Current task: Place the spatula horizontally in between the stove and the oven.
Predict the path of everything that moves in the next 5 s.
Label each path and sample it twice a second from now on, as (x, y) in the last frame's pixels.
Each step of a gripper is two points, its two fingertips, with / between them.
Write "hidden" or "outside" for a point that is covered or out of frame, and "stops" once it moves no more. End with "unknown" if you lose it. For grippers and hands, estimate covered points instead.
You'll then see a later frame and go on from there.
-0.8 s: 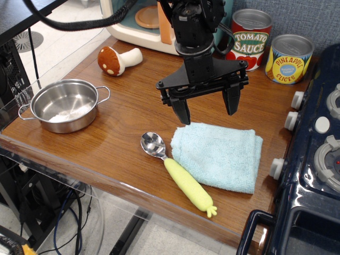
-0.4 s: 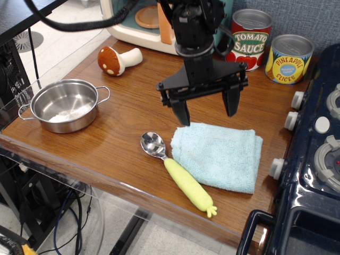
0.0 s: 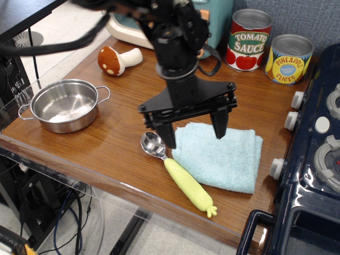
spoon with yellow-green handle: (180, 175) (180, 175) (180, 175) (180, 175) (185, 172) (168, 159) (161, 121) (183, 94) (212, 82) (220, 83) (222, 84)
black robot gripper: (172, 148)/(220, 138) (166, 169)/(217, 162) (169, 190)/(218, 188) (176, 200)/(217, 200) (180, 198)/(211, 197) (163, 183)/(189, 180) (163, 146)/(186, 138) (192, 114)/(210, 104) (226, 98)/(239, 87) (232, 98)/(245, 85) (230, 99)/(245, 86)

